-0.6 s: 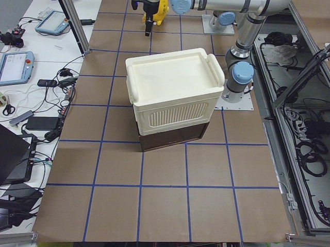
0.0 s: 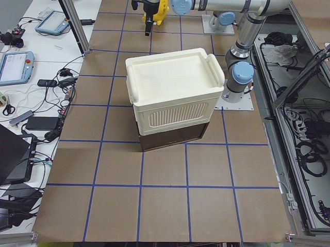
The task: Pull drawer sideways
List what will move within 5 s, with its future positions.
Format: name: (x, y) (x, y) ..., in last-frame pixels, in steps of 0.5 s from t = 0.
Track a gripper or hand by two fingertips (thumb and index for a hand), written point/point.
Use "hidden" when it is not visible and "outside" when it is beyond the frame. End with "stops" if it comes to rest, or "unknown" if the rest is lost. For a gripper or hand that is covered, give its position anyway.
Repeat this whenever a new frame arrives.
black two-finger gripper: (147, 36)/(148, 33) (152, 44)/(155, 42) (158, 53)/(162, 51) (159, 61)/(164, 59) (157, 68)/(162, 67) (155, 75)/(160, 74) (155, 75)/(160, 74) (155, 75)/(159, 75) (155, 76)/(158, 75) (155, 73)/(158, 73) (155, 71)/(158, 70)
human hand: outside outside outside outside outside outside outside outside (277, 56)/(278, 60) (280, 51)/(281, 54) (283, 45)/(284, 49)

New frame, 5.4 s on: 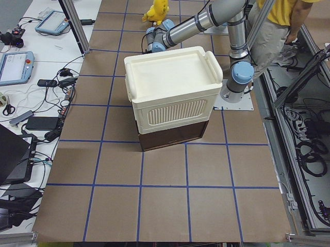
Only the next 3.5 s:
black two-finger gripper: (155, 68)/(158, 68) (155, 66)/(159, 65) (154, 63)/(159, 62) (154, 61)/(158, 59) (154, 58)/(156, 55) (159, 49)/(159, 46) (158, 41)/(158, 38) (156, 37)/(157, 33)
human hand: (285, 41)/(286, 44) outside outside outside (270, 14)/(269, 20) (271, 14)/(270, 20) outside outside

